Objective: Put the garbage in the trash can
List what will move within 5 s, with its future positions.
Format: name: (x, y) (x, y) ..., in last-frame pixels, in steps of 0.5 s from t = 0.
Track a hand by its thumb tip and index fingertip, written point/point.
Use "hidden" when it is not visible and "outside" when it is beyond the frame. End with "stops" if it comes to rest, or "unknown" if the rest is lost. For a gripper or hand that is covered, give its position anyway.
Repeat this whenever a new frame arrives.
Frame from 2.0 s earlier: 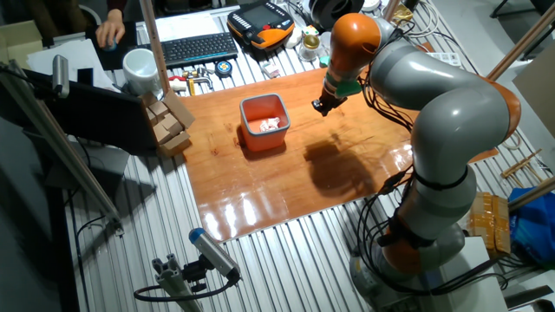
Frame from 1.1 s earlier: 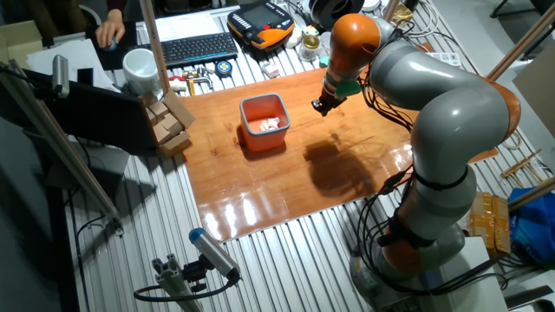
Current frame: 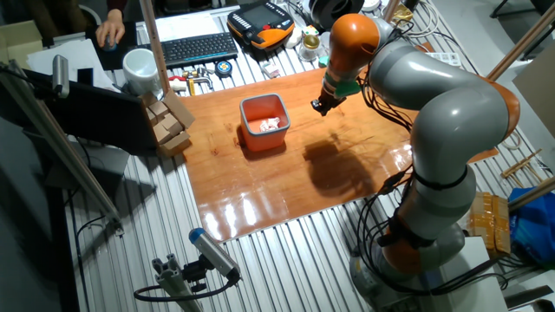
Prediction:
human hand: (117, 42)/(112, 46) (117, 42)/(112, 46) (117, 42)/(112, 46) (171, 24)/(166, 36) (189, 26)/(185, 36) (207, 29)/(205, 37) (221, 30)/(221, 38) (222, 29)/(221, 38) (209, 18)/(207, 29) (176, 27)/(173, 34) (144, 35)/(140, 40)

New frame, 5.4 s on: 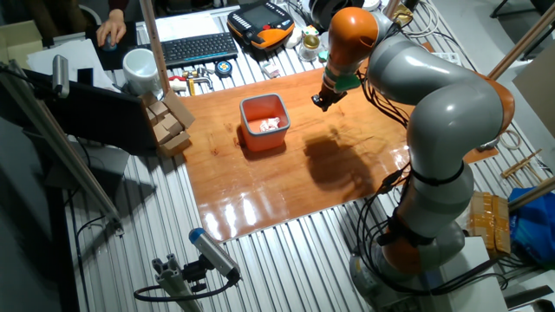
human hand: (118, 42)/(113, 45) (118, 42)/(113, 45) (118, 42)/(113, 45) (118, 42)/(113, 45) (118, 42)/(113, 45) (155, 29)/(148, 35) (208, 32)/(208, 40) (212, 30)/(212, 39) (220, 31)/(220, 39) stops

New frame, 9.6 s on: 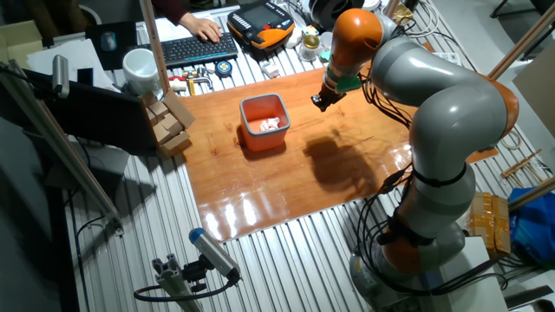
human hand: (220, 30)/(220, 38) (220, 30)/(220, 38) (220, 30)/(220, 38) (215, 32)/(215, 40) (190, 42)/(188, 49) (198, 37)/(195, 48) (217, 32)/(217, 41) (225, 30)/(225, 41) (223, 31)/(223, 42) (195, 39)/(197, 49) (198, 39)/(197, 49)

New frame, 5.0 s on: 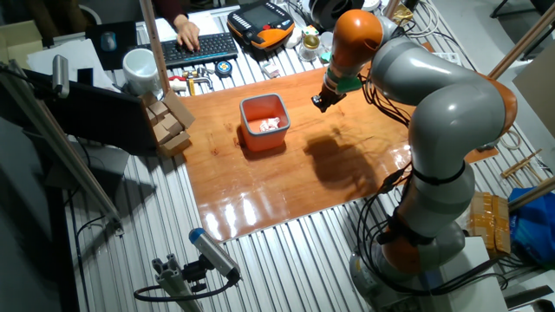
human hand: (198, 39)/(197, 49) (211, 33)/(214, 42) (222, 34)/(224, 43) (222, 33)/(222, 42) (218, 33)/(219, 41) (214, 32)/(215, 40) (219, 33)/(219, 41) stops

